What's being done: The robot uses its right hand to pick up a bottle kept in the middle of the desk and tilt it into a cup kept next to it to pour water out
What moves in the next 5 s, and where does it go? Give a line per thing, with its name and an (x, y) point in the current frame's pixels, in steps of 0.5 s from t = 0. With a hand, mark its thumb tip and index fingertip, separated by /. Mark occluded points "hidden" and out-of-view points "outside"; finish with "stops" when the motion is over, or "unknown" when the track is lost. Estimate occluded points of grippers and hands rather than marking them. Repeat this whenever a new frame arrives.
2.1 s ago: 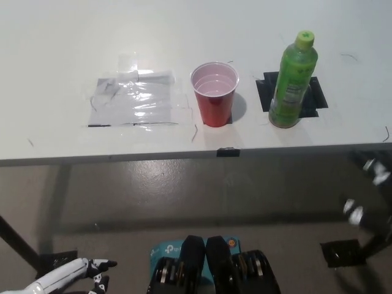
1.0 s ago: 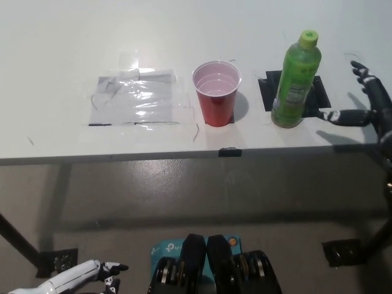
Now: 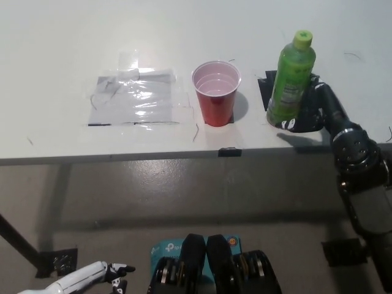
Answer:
green tea bottle: (291, 81) (289, 81) (280, 80) (294, 77) (291, 64) (280, 57) (274, 53) (268, 46) (279, 46) (278, 29) (263, 26)
left robot hand: (135, 269)/(126, 281) (138, 270)/(130, 282) (142, 271)/(133, 283) (145, 271)/(135, 283) stops
right robot hand: (275, 125)/(304, 73) (265, 104)/(295, 63) (257, 104)/(283, 70) (274, 91)/(291, 75) (275, 81)/(286, 59) (280, 78)/(278, 48) (285, 71)/(277, 44) (286, 60)/(275, 35) (301, 46)/(287, 29) (301, 26)/(285, 8) (288, 20)/(270, 4)

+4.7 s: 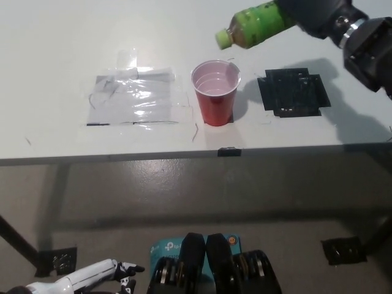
green tea bottle: (263, 23) (263, 29) (259, 28) (259, 23) (269, 46) (269, 73) (267, 79) (270, 74) (269, 74) (270, 77) (272, 83)
right robot hand: (290, 18)/(272, 2) (288, 22)/(269, 6) (286, 25)/(265, 6) (280, 36)/(267, 9) (269, 68)/(274, 40) (253, 88)/(273, 68) (244, 90)/(270, 74) (250, 89)/(273, 69) (248, 88)/(272, 70) (249, 88)/(274, 72) (252, 95)/(277, 77)

